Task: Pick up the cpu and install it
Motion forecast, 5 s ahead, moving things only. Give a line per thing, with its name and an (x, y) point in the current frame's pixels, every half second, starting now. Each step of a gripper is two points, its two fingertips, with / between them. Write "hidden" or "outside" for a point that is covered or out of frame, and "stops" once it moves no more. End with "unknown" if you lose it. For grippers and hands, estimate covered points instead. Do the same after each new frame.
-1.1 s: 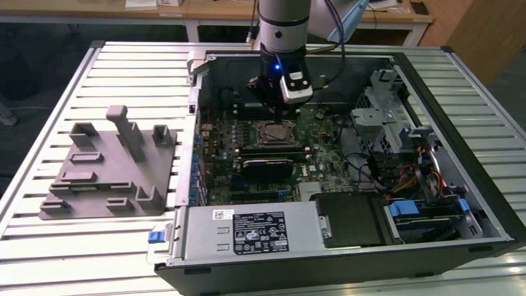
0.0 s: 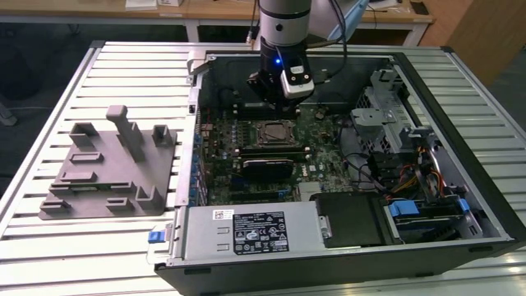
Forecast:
gripper: (279, 121)/(279, 121) (279, 121)/(279, 121) (279, 122)/(279, 122) (279, 123)/(279, 123) (279, 124)/(279, 124) (280, 126)/(279, 126) (280, 128)/(280, 128) (280, 130)/(280, 130) stops

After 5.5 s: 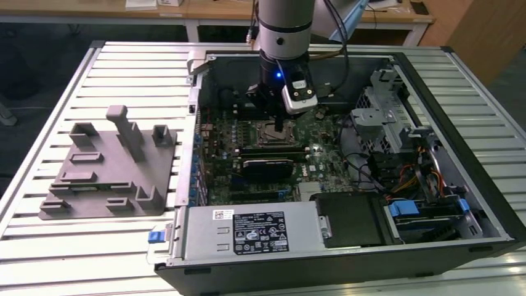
gripper: (279, 133)/(279, 133) (279, 133)/(279, 133) (279, 133)/(279, 133) (279, 133)/(279, 133) (279, 134)/(279, 134) (279, 135)/(279, 135) (278, 137)/(278, 137) (273, 139)/(273, 139) (271, 141)/(271, 141) stops

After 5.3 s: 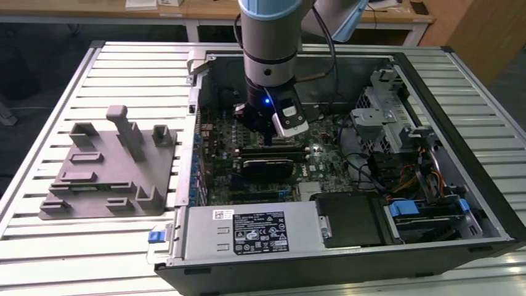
gripper: (268, 145)/(268, 145) (267, 147)/(266, 147) (265, 149)/(265, 149) (263, 150)/(263, 150) (262, 150)/(262, 150) (261, 151)/(261, 151) (260, 151)/(259, 151) (259, 149)/(258, 149) stops

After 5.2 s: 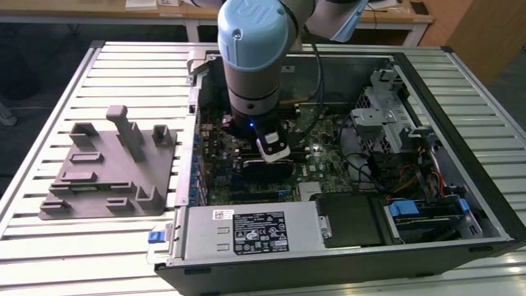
gripper: (256, 148)/(255, 148) (255, 149)/(255, 149) (255, 150)/(255, 150) (256, 148)/(255, 148) (256, 145)/(255, 145) (256, 146)/(256, 146) (260, 145)/(259, 145) (263, 144)/(263, 144) (264, 141)/(264, 141) (268, 141)/(267, 141) (271, 138)/(271, 138)

